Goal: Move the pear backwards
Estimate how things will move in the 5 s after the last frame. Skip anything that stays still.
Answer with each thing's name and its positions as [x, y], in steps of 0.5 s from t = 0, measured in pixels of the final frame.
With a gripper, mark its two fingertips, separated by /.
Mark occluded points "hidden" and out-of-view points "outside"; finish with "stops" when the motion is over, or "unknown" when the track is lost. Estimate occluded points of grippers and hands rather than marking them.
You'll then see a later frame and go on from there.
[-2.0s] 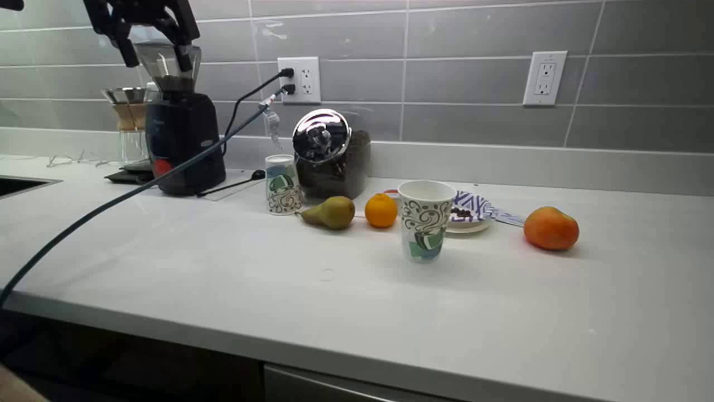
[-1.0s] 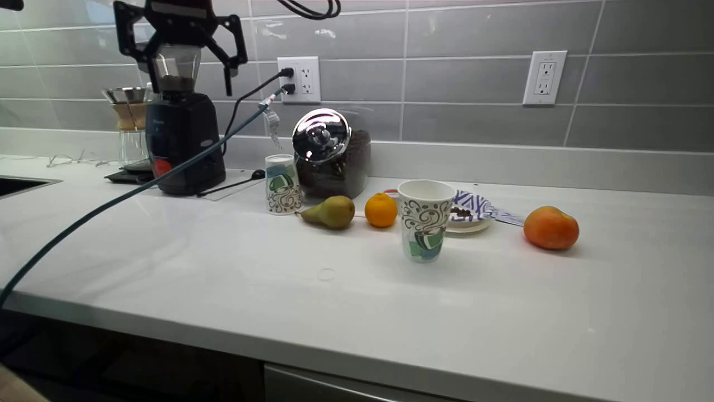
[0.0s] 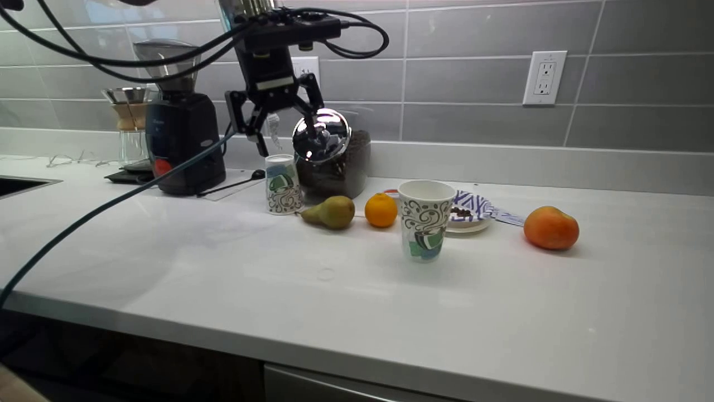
gripper: [312, 138]/[268, 155] [305, 149]/[267, 168] [306, 163]/[267, 180] [304, 179]/[275, 191] [304, 188]/[281, 199] [299, 191]/[280, 201] [300, 198]/[283, 209] [304, 200]/[289, 210] stops

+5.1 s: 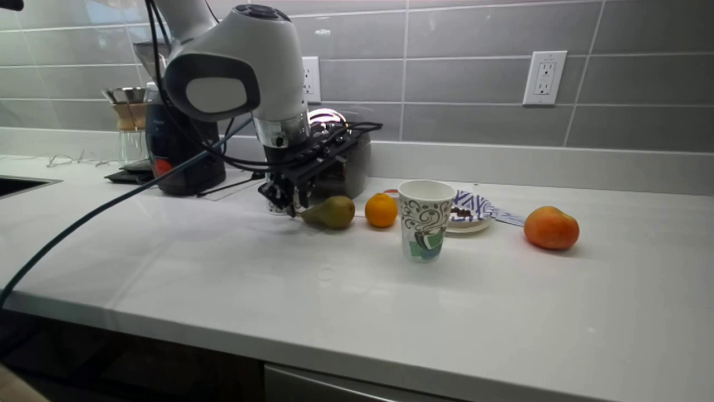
green pear: [330, 213] [330, 213] [330, 213] [330, 213] [332, 212] [335, 212] [327, 212] [336, 194] [348, 176] [363, 151] [385, 127]
gripper: [304, 206]/[292, 214] [302, 207]/[294, 213] [302, 206]/[291, 214] [304, 208]/[294, 216] [303, 213]/[301, 214] [301, 204]/[300, 205] [300, 182]/[299, 183] [321, 155]/[319, 156] [327, 144]/[325, 145] [358, 105]/[356, 106] [382, 76]/[380, 76]

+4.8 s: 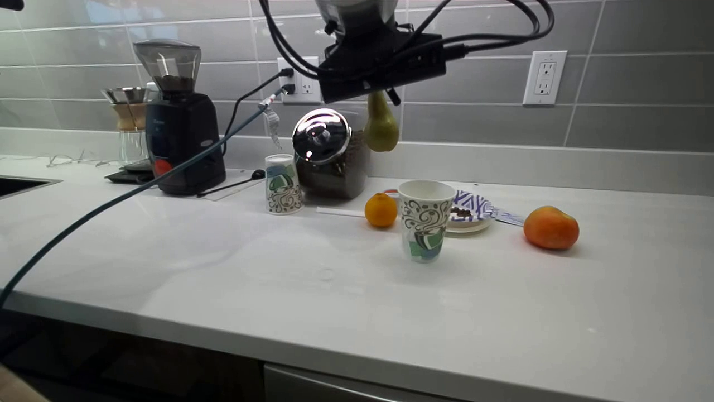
green pear: [380, 124] [391, 132] [383, 141] [376, 147] [381, 150] [385, 157] [387, 168] [386, 171] [383, 172] stops
gripper: [375, 79]/[373, 80] [389, 93]/[387, 93] [386, 107]/[385, 106] [370, 111]/[369, 110] [378, 116]/[376, 116] [385, 123]/[383, 122] [386, 138]/[385, 138] [387, 142]/[385, 142] [399, 130]/[378, 128] [412, 124]/[373, 119] [413, 128]/[368, 128]

